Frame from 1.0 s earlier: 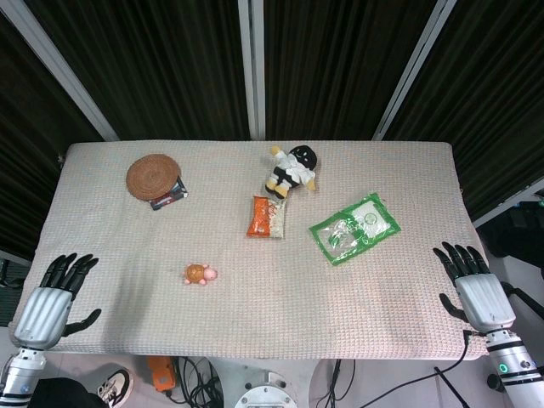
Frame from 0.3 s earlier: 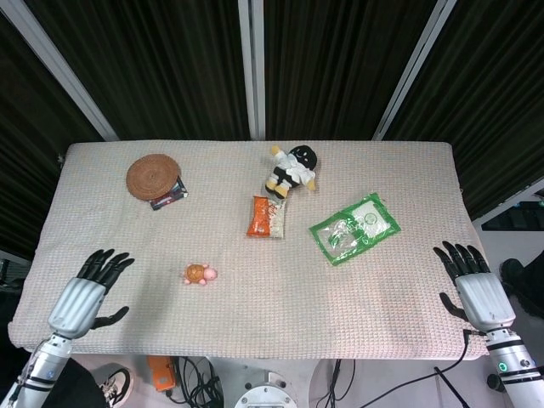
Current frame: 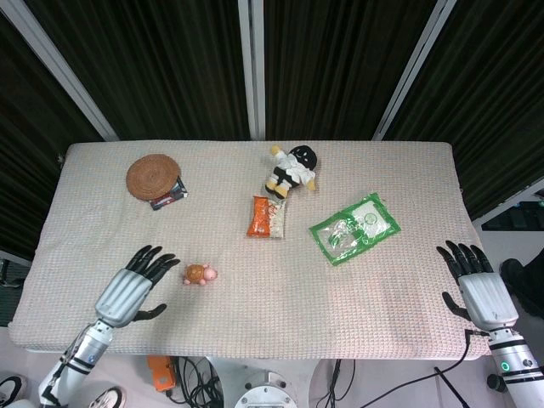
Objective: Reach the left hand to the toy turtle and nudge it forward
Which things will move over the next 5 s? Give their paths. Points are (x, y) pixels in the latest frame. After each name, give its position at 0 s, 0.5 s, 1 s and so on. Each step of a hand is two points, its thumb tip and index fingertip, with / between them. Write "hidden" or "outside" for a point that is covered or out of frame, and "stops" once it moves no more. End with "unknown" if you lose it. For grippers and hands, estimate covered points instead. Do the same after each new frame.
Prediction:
left robot hand: (165, 305)/(179, 261) (199, 294)/(213, 257) (195, 282)/(203, 261) (195, 279)/(198, 266) (196, 280)/(200, 264) (194, 283)/(200, 264) (193, 283)/(195, 268) (193, 287)/(202, 260) (192, 281)/(192, 268) (189, 283)/(191, 263) (174, 288)/(184, 235)
right robot hand: (444, 293)/(438, 247) (450, 292)/(445, 246) (451, 292)/(446, 246) (452, 291)/(447, 245) (452, 291)/(448, 245) (452, 291)/(448, 245) (453, 291)/(449, 245) (453, 291)/(449, 245) (453, 291)/(450, 245) (452, 291)/(448, 245) (446, 291)/(441, 245)

